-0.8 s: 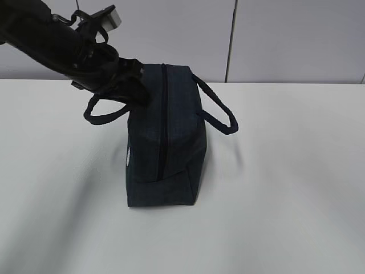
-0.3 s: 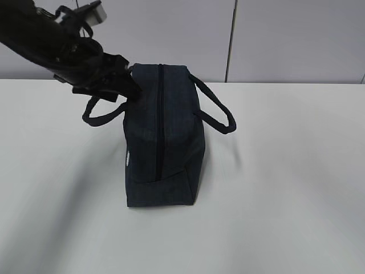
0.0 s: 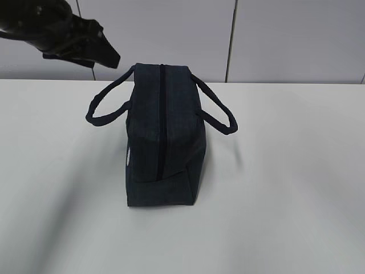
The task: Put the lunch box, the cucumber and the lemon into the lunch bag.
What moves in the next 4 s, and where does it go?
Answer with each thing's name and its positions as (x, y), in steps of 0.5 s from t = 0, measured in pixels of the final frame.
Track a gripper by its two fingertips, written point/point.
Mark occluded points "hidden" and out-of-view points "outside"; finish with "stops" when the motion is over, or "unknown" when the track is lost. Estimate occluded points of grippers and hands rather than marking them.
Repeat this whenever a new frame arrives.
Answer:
robot's left gripper: (97, 62)/(116, 62) (60, 10)/(82, 10) outside outside stops

